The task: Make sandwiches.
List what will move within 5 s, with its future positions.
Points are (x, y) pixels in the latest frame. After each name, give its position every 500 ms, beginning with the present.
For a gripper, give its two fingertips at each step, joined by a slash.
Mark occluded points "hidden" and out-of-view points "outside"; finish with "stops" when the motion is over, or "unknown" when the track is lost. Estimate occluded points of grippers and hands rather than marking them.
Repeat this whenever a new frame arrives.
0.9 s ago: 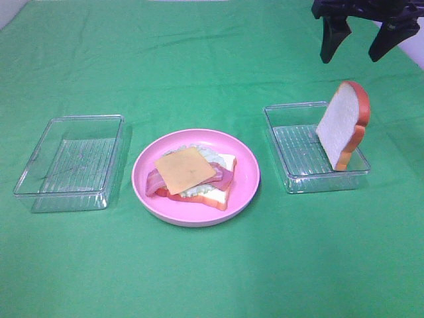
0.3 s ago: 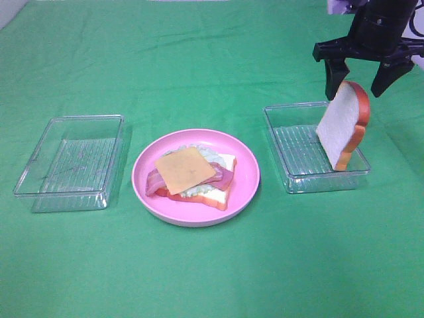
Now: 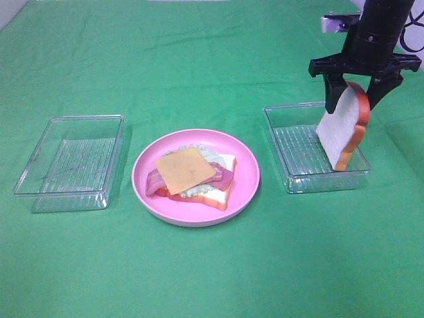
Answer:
white bread slice: (343, 125) (345, 111) (296, 70) (207, 108) (163, 127) (175, 151) (184, 167) stops
black robot gripper: (330, 113)/(368, 111) (344, 98)/(363, 93) (305, 55)/(320, 55) (219, 95)/(232, 100) (180, 117)/(192, 125) (185, 137)/(205, 152) (194, 152)/(228, 169) (236, 163)/(283, 169) (309, 192)/(366, 179) outside outside

